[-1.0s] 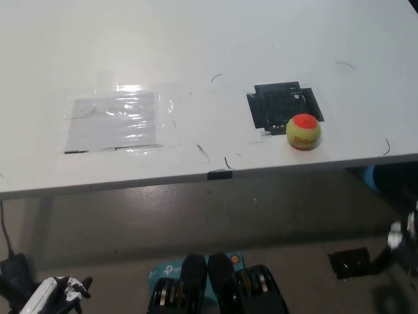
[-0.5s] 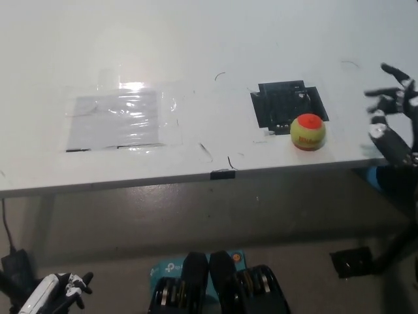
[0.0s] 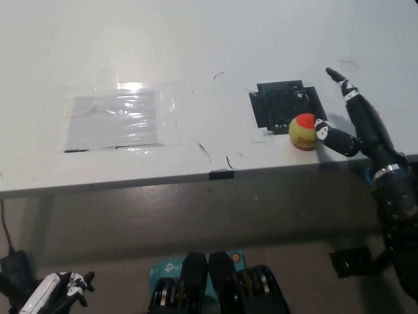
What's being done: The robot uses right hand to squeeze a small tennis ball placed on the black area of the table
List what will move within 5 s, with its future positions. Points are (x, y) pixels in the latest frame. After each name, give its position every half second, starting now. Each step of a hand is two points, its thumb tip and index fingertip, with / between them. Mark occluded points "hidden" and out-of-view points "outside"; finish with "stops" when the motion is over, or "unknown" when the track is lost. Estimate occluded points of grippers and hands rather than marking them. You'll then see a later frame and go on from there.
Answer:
yellow and orange tennis ball: (306, 132) (305, 131) (303, 131) (302, 134) (305, 142) (325, 141) (341, 102) (353, 77) (362, 90) (364, 103) (339, 110)
left robot hand: (92, 274)/(93, 290) (96, 275)/(96, 288) (100, 267)/(99, 281) (102, 265)/(101, 281) (104, 265)/(103, 278) (104, 270)/(103, 283) (103, 270)/(103, 283) (103, 274)/(102, 287) stops
right robot hand: (318, 120)/(328, 69) (271, 128)/(291, 80) (273, 128)/(292, 91) (278, 133)/(289, 108) (282, 138)/(288, 123) (302, 133)/(315, 121) (317, 90)/(320, 84) (338, 61)/(332, 58) (364, 70)/(350, 67) (370, 82)/(353, 79) (330, 92)/(322, 91)

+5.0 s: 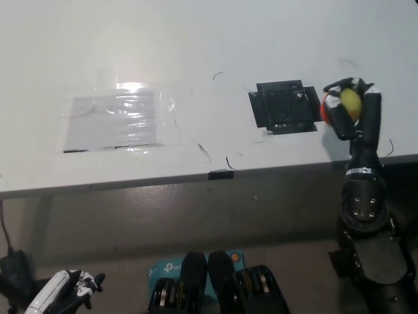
yellow and orange tennis ball: (342, 108) (300, 132) (295, 134) (297, 135) (307, 136) stops
right robot hand: (334, 90)/(325, 90) (278, 126)/(285, 114) (271, 128)/(282, 104) (275, 127)/(288, 89) (292, 106)/(305, 62) (340, 83)/(355, 41) (394, 88)/(408, 49) outside (401, 270)/(395, 263) (392, 274)/(399, 252) (388, 274)/(405, 257)

